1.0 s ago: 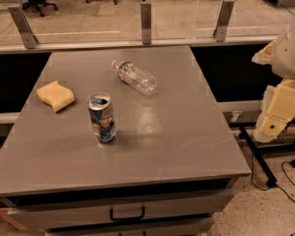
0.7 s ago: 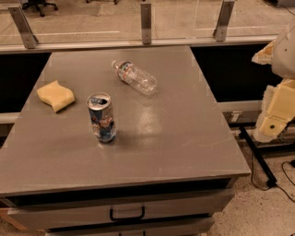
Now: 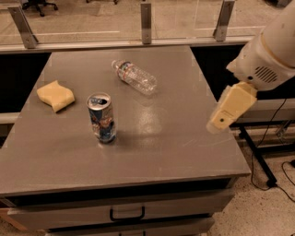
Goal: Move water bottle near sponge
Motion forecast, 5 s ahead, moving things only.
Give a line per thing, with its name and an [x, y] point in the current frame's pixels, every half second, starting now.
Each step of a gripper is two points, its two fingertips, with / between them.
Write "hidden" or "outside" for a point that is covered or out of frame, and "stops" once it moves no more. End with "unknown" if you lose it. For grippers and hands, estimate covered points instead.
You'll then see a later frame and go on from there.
clear plastic water bottle: [135, 77] [135, 77] [135, 77] [135, 77] [135, 77] [135, 77] [135, 77] [135, 77] [135, 77] [135, 77] [126, 77]
robot gripper with yellow fingers: [213, 130]/[211, 124] [196, 126]/[194, 121] [189, 125]/[187, 120] [181, 124]/[179, 118] [164, 118]/[163, 113] [153, 112]/[153, 108] [140, 106]/[140, 101] [137, 103]/[138, 99] [131, 97]/[132, 93] [125, 96]/[129, 84] [117, 94]/[122, 81]

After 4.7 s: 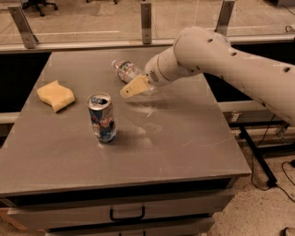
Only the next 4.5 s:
clear plastic water bottle: [135, 77] [122, 77] [110, 77] [99, 79] [90, 86] [87, 88] [87, 89] [90, 90] [94, 91] [96, 88]
yellow sponge: [56, 96] [56, 96] [56, 96] [56, 96] [55, 96] [52, 98] stops
robot gripper with yellow fingers: [123, 95]/[129, 81] [114, 94]/[119, 81] [105, 94]/[110, 80] [96, 95]/[101, 82] [88, 100]/[94, 87] [85, 102]/[91, 87] [83, 103]/[91, 83] [89, 99]/[95, 86] [96, 95]/[100, 88] [107, 81]/[108, 77]

